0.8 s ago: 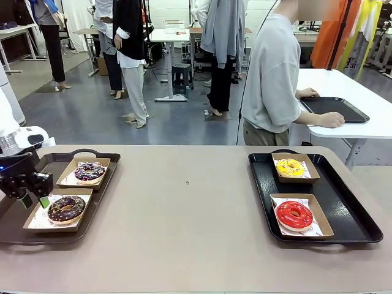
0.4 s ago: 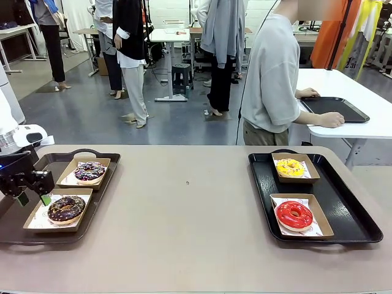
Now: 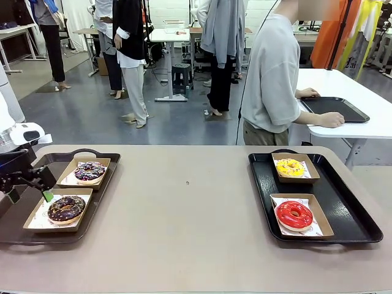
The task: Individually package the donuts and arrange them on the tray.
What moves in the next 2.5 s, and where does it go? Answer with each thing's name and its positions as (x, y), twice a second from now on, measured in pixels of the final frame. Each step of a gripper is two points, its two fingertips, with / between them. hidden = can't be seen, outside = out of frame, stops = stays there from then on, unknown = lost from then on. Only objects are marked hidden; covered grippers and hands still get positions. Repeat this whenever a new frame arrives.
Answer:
robot's left gripper: (48, 201)/(19, 202) (35, 187)/(13, 193) outside outside outside outside

